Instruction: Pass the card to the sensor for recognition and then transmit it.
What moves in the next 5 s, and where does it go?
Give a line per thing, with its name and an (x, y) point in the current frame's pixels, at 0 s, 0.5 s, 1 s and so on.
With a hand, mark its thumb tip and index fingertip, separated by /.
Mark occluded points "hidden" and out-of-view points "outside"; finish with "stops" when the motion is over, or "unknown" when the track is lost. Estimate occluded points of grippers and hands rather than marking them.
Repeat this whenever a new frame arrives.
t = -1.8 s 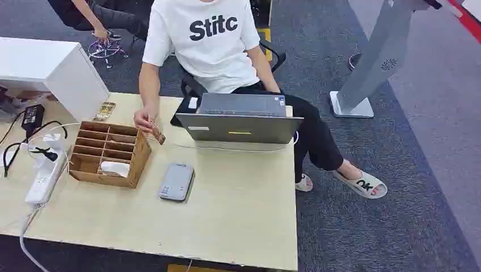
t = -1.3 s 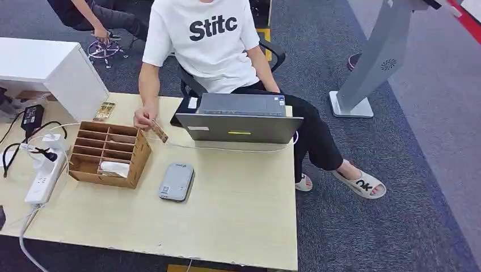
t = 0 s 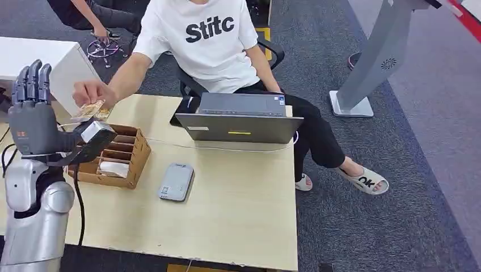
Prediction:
gold patterned card: (88, 110) (86, 100) (110, 116) (138, 141) (155, 163) (160, 170) (165, 177) (165, 177) (149, 159) (98, 130) (63, 106)
grey robot hand: (90, 122)/(47, 66) (86, 106)/(77, 91) (111, 119)/(111, 113) (139, 145)/(141, 138) (154, 167)/(155, 160) (159, 173)/(160, 167) (164, 180)/(165, 174) (164, 180)/(165, 174) (151, 163)/(152, 156) (101, 133)/(101, 126) (65, 109)/(63, 102)
human hand on the left: (101, 103)/(93, 103) (96, 101)/(96, 95) (142, 113)/(143, 112) (176, 122)/(176, 127) (175, 123)/(174, 129) (174, 123)/(174, 130) (174, 124)/(174, 131) (174, 124)/(173, 131) (170, 119)/(168, 127) (95, 126)/(96, 141) (57, 100)/(63, 110)

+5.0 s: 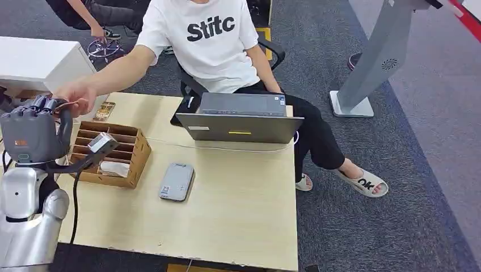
gold patterned card: (63, 106) (168, 100) (176, 113) (180, 119) stops
grey robot hand: (65, 109)/(63, 102) (78, 119)/(44, 74) (72, 150)/(61, 109) (63, 173)/(61, 135) (64, 175)/(61, 142) (77, 171)/(74, 139) (89, 174)/(88, 142) (96, 176)/(95, 146) (102, 175)/(102, 154) (105, 173)/(106, 164) (103, 170)/(101, 163)
human hand on the left: (57, 100)/(63, 110) (165, 102)/(162, 109) (174, 115)/(174, 124) (178, 119)/(181, 130) stops

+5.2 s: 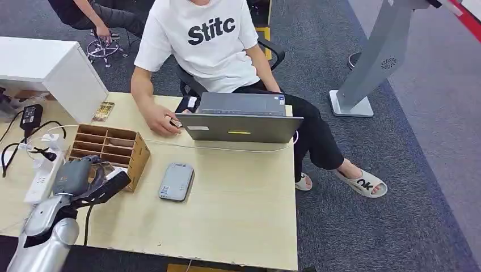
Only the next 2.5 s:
gold patterned card: (99, 164) (83, 136) (28, 103) (31, 94) (92, 89) (158, 105)
grey robot hand: (101, 168)/(98, 161) (85, 140)/(83, 133) (33, 108)/(28, 100) (34, 100)/(30, 92) (51, 121)/(22, 64) outside
human hand on the left: (177, 119)/(180, 131) (159, 106)/(160, 115) (44, 98)/(50, 108) (42, 92)/(45, 102) (88, 86)/(83, 95) (152, 102)/(148, 112)

